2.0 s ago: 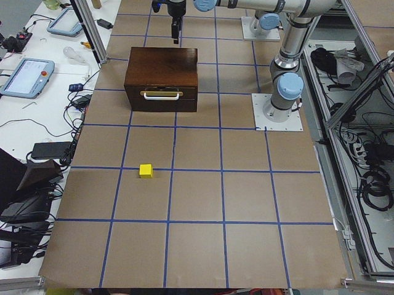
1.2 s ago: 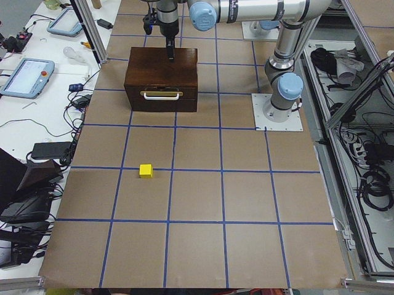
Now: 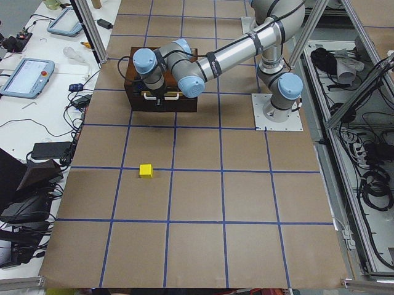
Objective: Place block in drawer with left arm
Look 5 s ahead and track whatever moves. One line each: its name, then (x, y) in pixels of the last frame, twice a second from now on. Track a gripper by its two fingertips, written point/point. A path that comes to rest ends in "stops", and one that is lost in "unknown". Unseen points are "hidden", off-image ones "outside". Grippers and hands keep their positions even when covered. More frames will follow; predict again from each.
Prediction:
wooden drawer with white handle: (161, 91) (161, 91) (161, 91) (161, 91) (161, 92) (161, 94) (161, 96) (161, 100) (161, 104) stops
robot's left gripper: (165, 110)/(165, 94) (166, 110)/(166, 94) (166, 112)/(167, 95) (166, 114)/(167, 98) (166, 116)/(167, 99) (165, 120)/(166, 103) (166, 125)/(166, 108) (168, 132)/(167, 115) (169, 136)/(168, 118) (168, 137)/(167, 119) (166, 135)/(165, 117)

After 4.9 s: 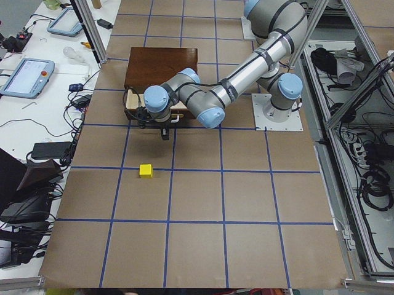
yellow block: (146, 171) (146, 171) (146, 171) (146, 171) (146, 171) (146, 171) (146, 171) (146, 171) (145, 169) (144, 167) (144, 151)
robot's left gripper: (167, 135)/(165, 117) (163, 141)/(167, 123) (153, 152)/(166, 137) (141, 161)/(160, 153) (135, 167)/(154, 165) (135, 167)/(153, 167) (137, 169)/(155, 170) (139, 171)/(157, 171) (142, 172)/(153, 172) (141, 171)/(152, 171) (139, 152)/(151, 152)

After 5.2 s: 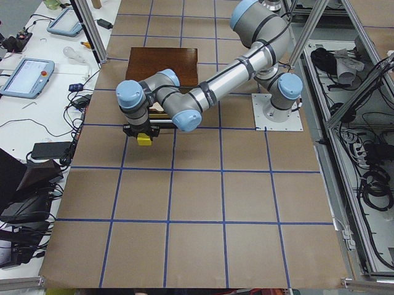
yellow block: (144, 139) (149, 121) (153, 103) (157, 99) (159, 100) (159, 102) (160, 104) stops
robot's left gripper: (140, 139)/(152, 139) (143, 105)/(155, 105) (151, 99)/(161, 99) (154, 100)/(165, 100) (155, 101)/(165, 101) (156, 103)/(166, 103) (157, 105)/(167, 105) (158, 107)/(168, 107) (155, 106)/(170, 105) (156, 93)/(172, 89) (163, 74)/(178, 66)

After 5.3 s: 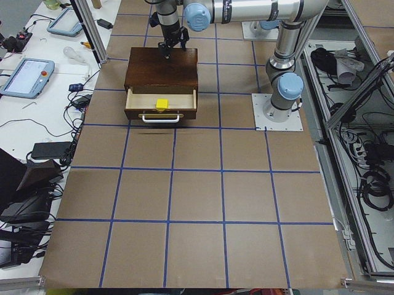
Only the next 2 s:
robot's left gripper: (171, 61)/(184, 51) (180, 52)/(186, 39) (174, 47)/(177, 35) (171, 49)/(173, 37) (171, 50)/(174, 38)

